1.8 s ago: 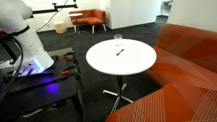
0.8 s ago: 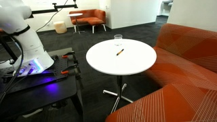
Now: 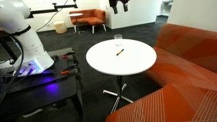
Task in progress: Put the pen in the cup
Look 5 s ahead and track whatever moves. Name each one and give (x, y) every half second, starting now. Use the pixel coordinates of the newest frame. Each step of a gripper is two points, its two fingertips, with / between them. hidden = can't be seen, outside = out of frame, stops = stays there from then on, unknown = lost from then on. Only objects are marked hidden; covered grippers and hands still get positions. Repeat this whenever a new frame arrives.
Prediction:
gripper: (126, 11)/(117, 13) (127, 20)/(117, 20) (127, 21)/(118, 22) (128, 28)/(118, 29) (128, 36)/(119, 36) (126, 42)/(118, 41) (128, 46)/(119, 44) (128, 48)/(120, 45) (127, 49)/(119, 47) (126, 50)/(118, 48) (125, 51)/(119, 49)

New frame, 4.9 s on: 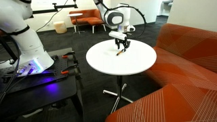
orange and black pen: (120, 52) (120, 52) (120, 52) (121, 50) (118, 45) (116, 39) (116, 39) (119, 40) (122, 39) (122, 37) (122, 34)
gripper: (125, 51)/(119, 49) (123, 51)/(120, 51) (122, 51)/(121, 51) (124, 50)/(123, 49) (122, 46)/(121, 45) (119, 38)/(118, 38) (119, 39)/(118, 38) (122, 39)/(121, 38) (125, 38)/(124, 37) (125, 34)/(123, 33) (124, 31)/(122, 31)

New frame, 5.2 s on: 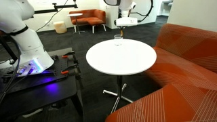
orange and black pen: (122, 33) (120, 31) (118, 27) (118, 27) (118, 28) (118, 29) (118, 32) (118, 36) (117, 39) stops
gripper: (122, 30)/(121, 30) (120, 27)/(119, 28) (118, 23)/(117, 24) (118, 22)/(117, 23) (118, 23)/(117, 23) (118, 25)/(117, 26) (118, 28)/(117, 28) (119, 29)/(116, 29) (122, 27)/(115, 28) (122, 22)/(114, 24) (120, 19)/(111, 20)

